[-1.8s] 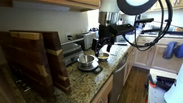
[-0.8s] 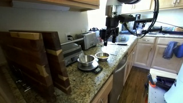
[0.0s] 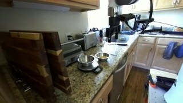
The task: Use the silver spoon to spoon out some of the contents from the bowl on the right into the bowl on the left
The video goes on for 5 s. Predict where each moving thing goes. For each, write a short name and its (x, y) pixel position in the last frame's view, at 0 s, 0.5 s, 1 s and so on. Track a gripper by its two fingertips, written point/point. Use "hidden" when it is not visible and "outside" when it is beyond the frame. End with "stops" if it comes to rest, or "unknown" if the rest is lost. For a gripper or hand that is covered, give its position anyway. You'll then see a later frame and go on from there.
gripper: (116, 39)/(109, 42) (120, 40)/(116, 42) (117, 41)/(114, 43) (116, 41)/(112, 44) (115, 43)/(112, 46) (113, 46)/(109, 49) (111, 48)/(108, 51) (109, 50)/(106, 53) (108, 51)/(105, 54) (106, 52)/(105, 54) (107, 53)/(106, 53)

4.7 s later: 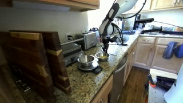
silver spoon: (108, 53) (109, 53) (110, 51) (112, 46) (113, 47) (112, 48) (110, 49) (109, 48) (110, 47) (109, 49) (107, 49)
gripper: (106, 52)/(105, 53) (107, 53)/(107, 53) (108, 51)/(108, 51) (110, 47)/(110, 47) (111, 49)/(111, 49) (111, 49)/(111, 49) (109, 50)/(109, 50) (108, 50)/(108, 50) (110, 48)/(110, 49) (109, 51)/(109, 51) (107, 49)/(107, 49)

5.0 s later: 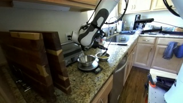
silver spoon: (107, 49) (106, 49) (106, 49) (108, 50) (108, 51) (107, 53) (106, 54) (105, 55) stops
small steel bowl with yellow grains: (103, 57) (103, 57) (103, 57) (103, 57) (102, 57) (101, 57) (101, 57) (100, 57) stops
gripper: (107, 49)/(107, 49) (105, 49)/(105, 49) (106, 49)/(107, 49) (109, 50)/(109, 50) (108, 51)/(108, 51) (107, 53)/(107, 53) (105, 56)/(105, 56) (104, 56)/(104, 56) (102, 55)/(102, 55) (103, 56)/(103, 56) (104, 54)/(104, 54)

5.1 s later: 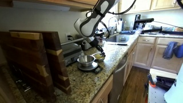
silver spoon: (104, 55) (103, 53) (101, 50) (98, 50) (97, 52) (96, 54) (93, 54) (89, 54) (88, 54) (89, 53) (89, 53)
gripper: (104, 54)/(104, 54) (104, 53)/(104, 53) (101, 50)/(102, 50) (98, 50)/(99, 50) (97, 52)/(98, 52) (97, 54)/(98, 54) (93, 54)/(93, 55) (89, 54)/(89, 54) (88, 55)/(89, 55) (89, 53)/(89, 53) (89, 52)/(90, 52)

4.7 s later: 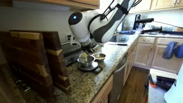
silver spoon: (89, 52) (89, 53) (89, 53) (88, 52) (86, 52) (86, 51) (88, 50) (91, 49) (93, 47) (95, 45) (99, 44)
gripper: (89, 52)/(89, 52) (89, 52)/(89, 52) (88, 51)/(88, 52) (86, 50)/(86, 50) (84, 50)/(84, 51) (84, 51)/(84, 52) (87, 50)/(87, 50) (90, 49)/(91, 49) (92, 47)/(92, 48) (93, 45)/(93, 46) (98, 44)/(98, 44)

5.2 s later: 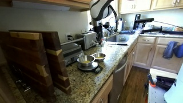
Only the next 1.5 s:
silver spoon: (101, 44) (104, 47) (105, 50) (106, 53)
gripper: (100, 44)/(100, 44) (103, 47)/(102, 47) (105, 51)/(105, 51) (105, 53)/(105, 53)

